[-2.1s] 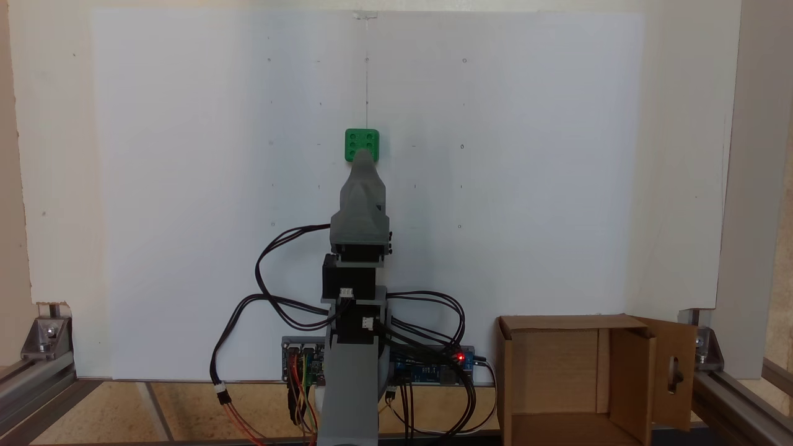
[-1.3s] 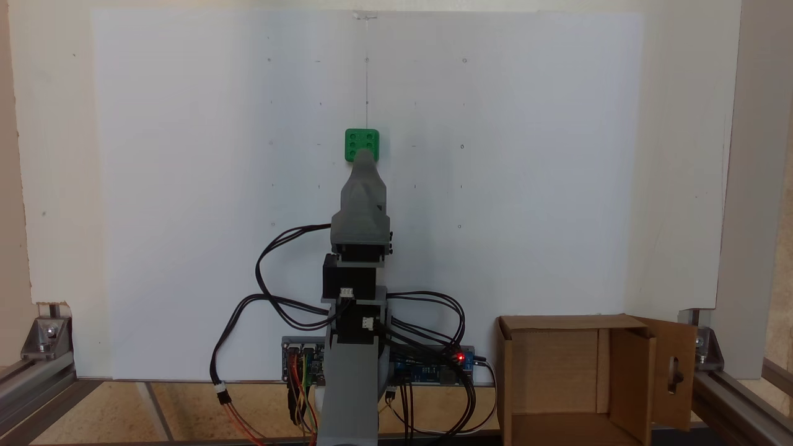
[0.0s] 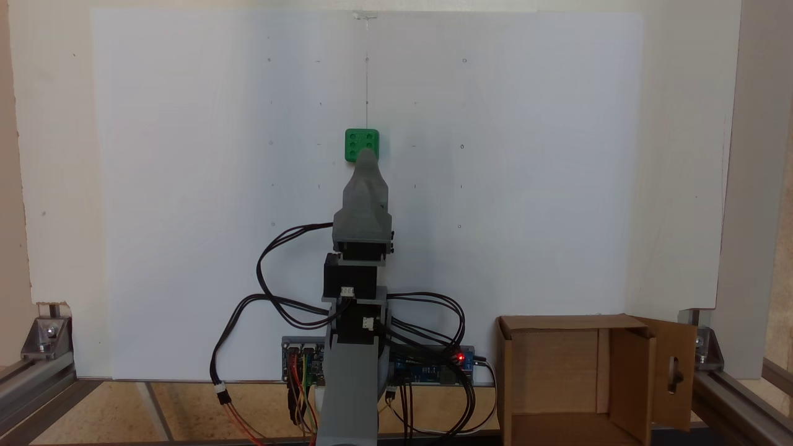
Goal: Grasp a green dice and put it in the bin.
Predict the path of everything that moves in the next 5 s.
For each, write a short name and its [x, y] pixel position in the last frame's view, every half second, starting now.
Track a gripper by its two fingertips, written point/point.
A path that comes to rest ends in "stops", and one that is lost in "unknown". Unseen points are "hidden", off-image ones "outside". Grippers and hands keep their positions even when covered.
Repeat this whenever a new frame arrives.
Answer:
gripper: [364, 184]/[363, 168] [368, 134]/[366, 135] [366, 105]/[362, 137] [358, 138]/[350, 189] [360, 115]/[351, 166] [370, 115]/[359, 166] [370, 117]/[359, 167] [363, 121]/[354, 170] [359, 124]/[351, 173] [361, 116]/[353, 165] [367, 116]/[358, 163]

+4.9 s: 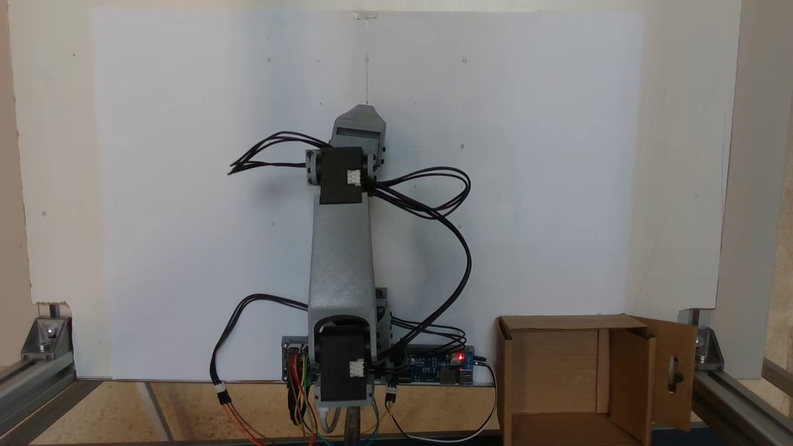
green dice: hidden hidden hidden hidden hidden hidden [554, 364] [564, 374] [574, 370] stops
gripper: [366, 115]/[357, 163] [369, 116]/[360, 162] [369, 118]/[360, 161] [366, 131]/[362, 155] [366, 145]/[363, 169] [397, 157]/[387, 184] [557, 273]/[529, 283] [582, 380]/[555, 380] [611, 382]/[567, 381] [690, 304]/[625, 303] [472, 91]/[440, 134]

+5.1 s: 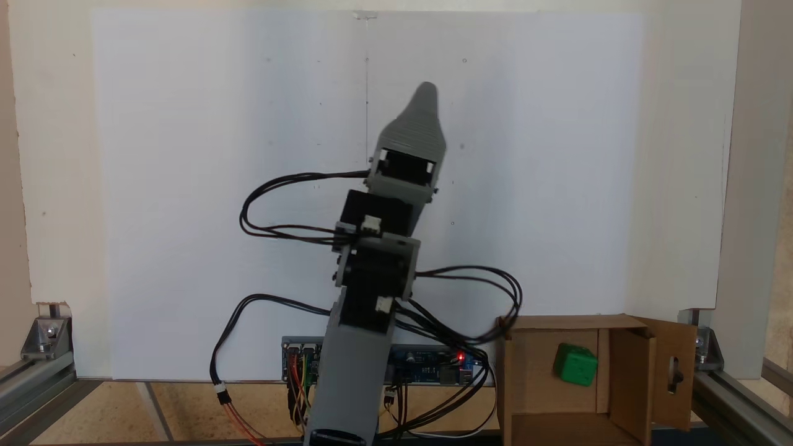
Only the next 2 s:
gripper: [431, 81]/[409, 126] [398, 104]/[385, 136] [384, 117]/[376, 128] [365, 144]/[360, 149] [370, 155]/[364, 165]

